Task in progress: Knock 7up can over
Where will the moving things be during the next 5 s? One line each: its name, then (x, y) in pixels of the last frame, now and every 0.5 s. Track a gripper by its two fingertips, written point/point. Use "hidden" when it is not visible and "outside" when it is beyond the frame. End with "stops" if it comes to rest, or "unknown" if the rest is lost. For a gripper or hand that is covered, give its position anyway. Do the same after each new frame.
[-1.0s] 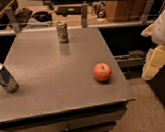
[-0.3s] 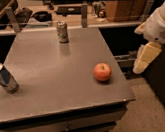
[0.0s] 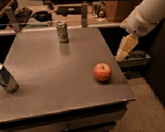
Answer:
7up can: (62, 32) (62, 32) (62, 32) (62, 32) (62, 32) (63, 32) (63, 31) (67, 31) (72, 32) (77, 41) (79, 49)
robot gripper: (118, 59)/(121, 26) (96, 46)/(101, 19) (78, 35)/(84, 15) (65, 33)/(71, 16) (57, 35)/(63, 19) (58, 35)/(62, 23) (60, 32)/(63, 27) (64, 33)/(67, 27) (70, 35)/(71, 28) (75, 45)/(75, 36) (80, 54)/(76, 43)

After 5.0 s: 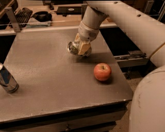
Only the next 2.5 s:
7up can: (79, 49) (79, 53) (79, 56) (79, 58) (78, 57) (77, 57)
robot gripper: (80, 54)/(76, 43) (80, 58)/(75, 47) (82, 62)/(74, 50) (86, 64)/(75, 49) (94, 61)/(81, 41) (99, 59)/(85, 35)

